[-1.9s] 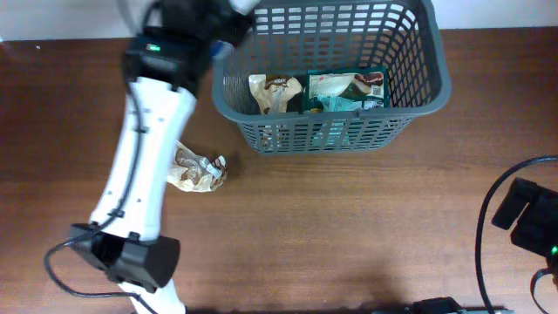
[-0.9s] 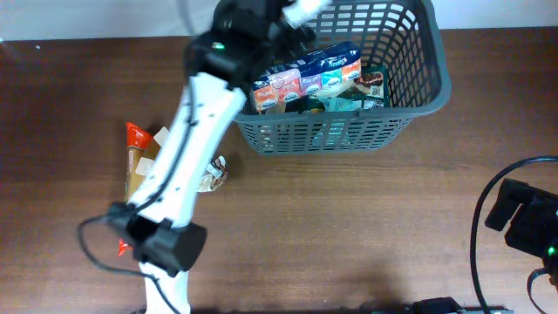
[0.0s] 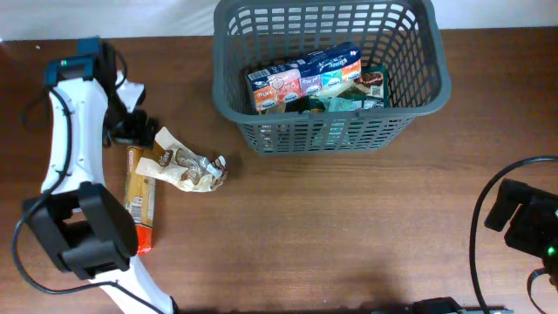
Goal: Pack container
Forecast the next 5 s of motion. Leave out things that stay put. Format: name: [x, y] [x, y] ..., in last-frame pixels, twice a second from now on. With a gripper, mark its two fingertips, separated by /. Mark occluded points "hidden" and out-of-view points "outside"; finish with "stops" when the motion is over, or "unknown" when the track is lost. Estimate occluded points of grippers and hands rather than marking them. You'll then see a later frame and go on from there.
orange spaghetti packet: [139, 188] [140, 191] [138, 188] [128, 115] [118, 31] [315, 51] [325, 73] [306, 93] stops
cream and brown pouch: [181, 165] [179, 179] [213, 190] [220, 191] stops
robot's left gripper: [108, 143]/[151, 148] [124, 177]/[161, 180] [144, 182]/[151, 182] [138, 151]/[142, 151] outside [341, 44]/[342, 50] [315, 93]/[317, 102] [296, 1]/[323, 43] [135, 37]/[189, 45] [127, 80]/[180, 82] [129, 178]/[182, 179]
robot's right gripper: [505, 184]/outside [500, 178]/outside [494, 172]/outside [493, 172]/outside [493, 172]/outside [493, 172]/outside [497, 175]/outside [497, 177]/outside [495, 177]/outside [504, 184]/outside [513, 244]/outside

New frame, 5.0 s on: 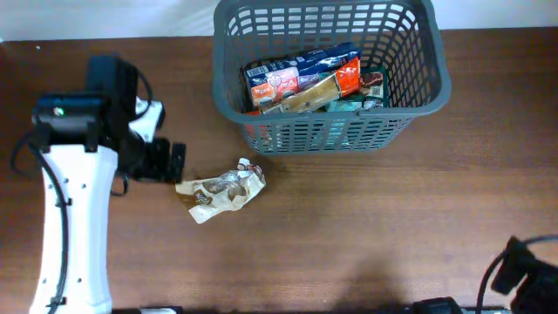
cream and brown pouch: [221, 191] [221, 191] [221, 191] [221, 191] [221, 194] [218, 194] [216, 194] [188, 166] [164, 85] [246, 39] [343, 67]
robot's left gripper: [127, 174]/[180, 176] [173, 195]/[212, 204] [192, 170]/[217, 193] [199, 172]/[225, 199] [207, 180]/[232, 204] [213, 185]/[232, 204] [227, 196]/[227, 197] [185, 184]/[186, 184] [119, 49]/[120, 50] outside [334, 55]/[338, 61]
robot's right gripper: [513, 241]/outside [520, 268]/outside stops

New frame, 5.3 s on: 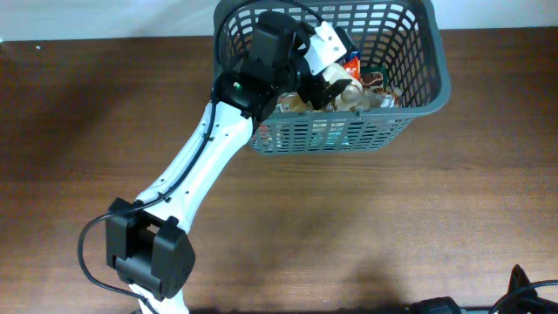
robot's left gripper: [324, 38]/[350, 79] outside outside/[107, 87] outside/[80, 185] outside/[92, 222] [14, 244]/[106, 251] [22, 256]/[110, 264] stops
robot's right gripper: [517, 268]/outside [551, 284]/outside outside outside outside outside outside outside [508, 268]/outside [412, 183]/[467, 170] [392, 186]/[438, 176]

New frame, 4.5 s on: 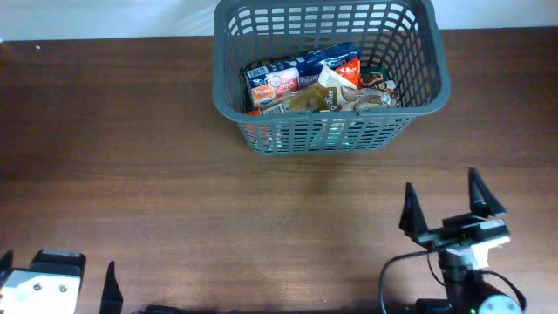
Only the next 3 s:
robot's left gripper: [23, 256]/[110, 264] [22, 256]/[110, 264] [22, 256]/[110, 264] [22, 233]/[113, 243] [90, 207]/[169, 225] [147, 180]/[204, 196] [158, 191]/[206, 200]
robot's right gripper: [412, 183]/[467, 170] [392, 186]/[438, 176] [386, 193]/[429, 184] stops

